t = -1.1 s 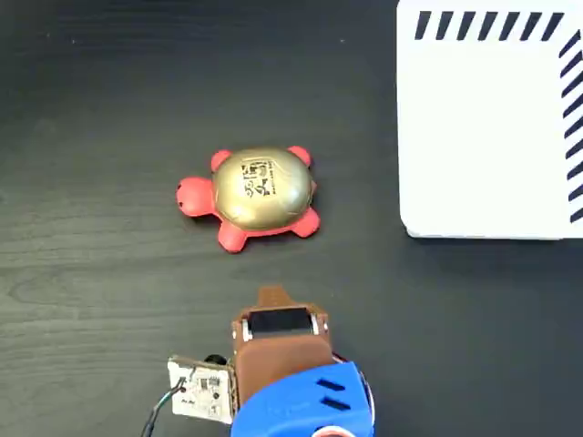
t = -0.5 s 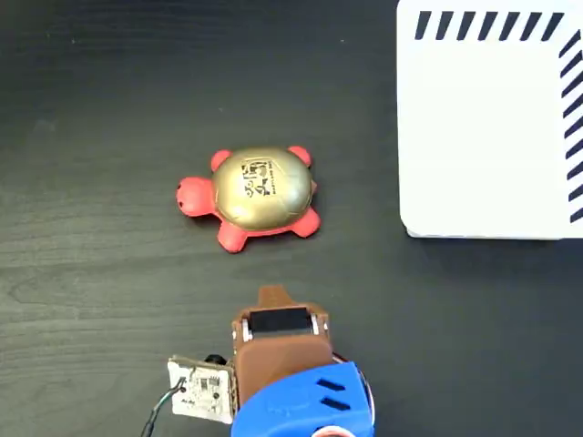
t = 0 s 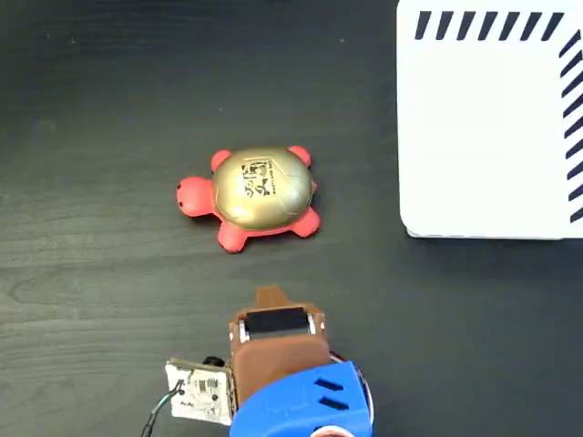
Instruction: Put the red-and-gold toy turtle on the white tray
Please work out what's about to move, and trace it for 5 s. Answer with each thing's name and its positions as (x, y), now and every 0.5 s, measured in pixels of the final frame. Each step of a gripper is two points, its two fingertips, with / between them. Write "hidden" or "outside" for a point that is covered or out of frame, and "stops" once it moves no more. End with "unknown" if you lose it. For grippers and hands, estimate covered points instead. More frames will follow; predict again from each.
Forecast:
red-and-gold toy turtle: (252, 196) (252, 196) (252, 196) hidden hidden hidden hidden (263, 200) (267, 196) (314, 174) (406, 135)
brown robot gripper: (268, 288)/(270, 297) (261, 235)/(263, 251) (256, 188)/(259, 214) (259, 176)/(267, 234) (265, 157)/(275, 237) (261, 148)/(271, 232) (258, 151)/(268, 232) (263, 160)/(272, 232) (273, 161)/(280, 227) (324, 138)/(326, 206) (422, 99)/(415, 167)

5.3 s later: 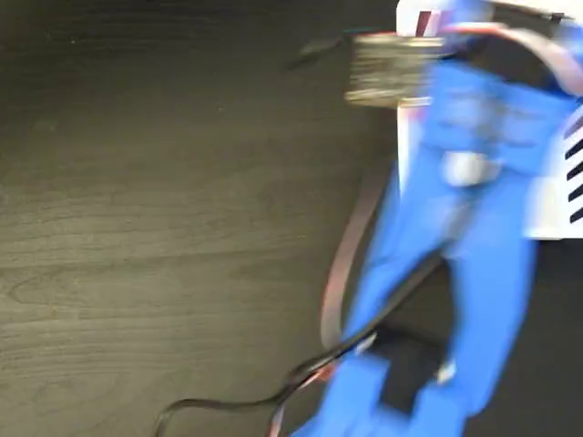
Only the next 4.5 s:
red-and-gold toy turtle: (467, 109) (490, 121) (512, 133) (510, 119) (509, 104) (505, 96) (500, 93) (495, 90) stops
brown robot gripper: (487, 74)/(474, 141) (510, 86)/(493, 152) (533, 98)/(512, 162) (534, 87)/(512, 160) (534, 75)/(512, 157) (474, 85)/(457, 157) (372, 109)/(364, 158) (270, 133)/(272, 158) (261, 235)/(263, 248) (261, 283)/(264, 293)

